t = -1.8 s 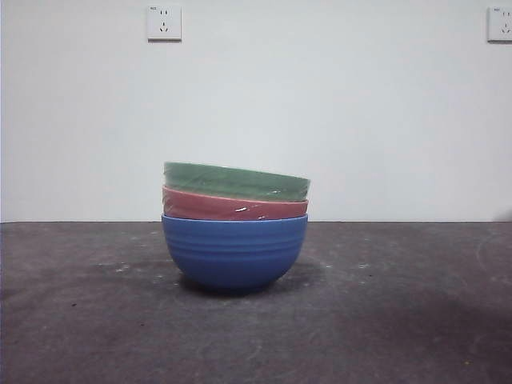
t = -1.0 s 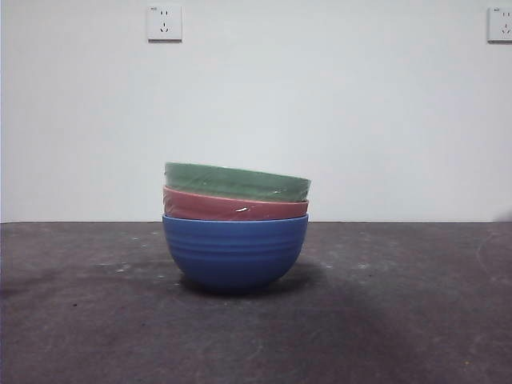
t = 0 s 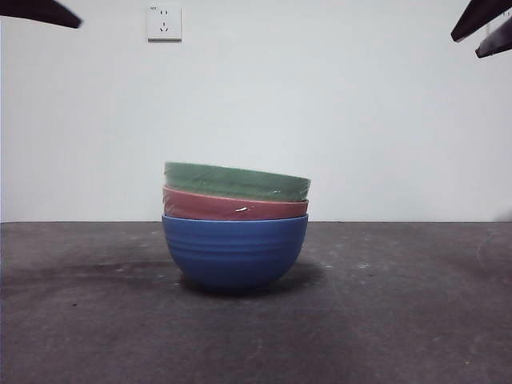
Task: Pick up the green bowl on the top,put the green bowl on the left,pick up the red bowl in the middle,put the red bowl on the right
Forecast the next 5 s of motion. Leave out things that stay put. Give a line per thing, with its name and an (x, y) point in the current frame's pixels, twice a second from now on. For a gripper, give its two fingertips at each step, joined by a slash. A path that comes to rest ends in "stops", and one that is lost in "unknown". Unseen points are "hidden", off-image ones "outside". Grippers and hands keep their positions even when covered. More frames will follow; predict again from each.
green bowl: (236, 206) (236, 206) (236, 206) (236, 206) (234, 184) (139, 172) (62, 182) (58, 259) stops
left gripper: (79, 25)/(79, 18) (178, 53)/(196, 23) (255, 141)/(239, 149) (253, 187)/(246, 183) (253, 164)/(246, 160) (165, 154)/(159, 149) (95, 169)/(90, 163) (82, 259)/(78, 245) outside outside outside
right gripper: (454, 38)/(478, 55) (451, 37)/(480, 57) (452, 38)/(480, 57) (452, 38)/(480, 57) (452, 38)/(480, 57) (452, 38)/(480, 57) (452, 38)/(480, 57) (449, 37)/(479, 57) (329, 43)/(360, 66) (212, 110)/(245, 125) (174, 199)/(197, 199)

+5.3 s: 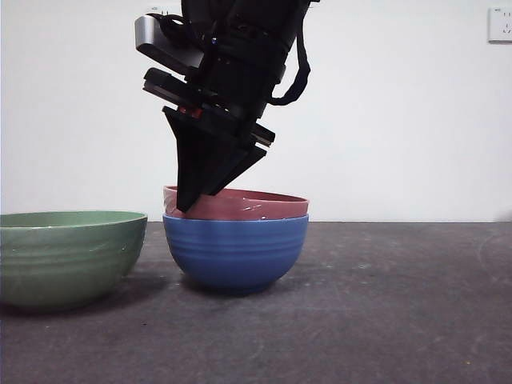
red bowl: (235, 228) (251, 190) (356, 107) (428, 213) (413, 254) stops
right gripper: (182, 210)/(190, 207) (203, 165)/(211, 162) (308, 84)/(315, 79) (367, 191)/(375, 187) (344, 238)/(355, 234) outside outside outside outside outside outside

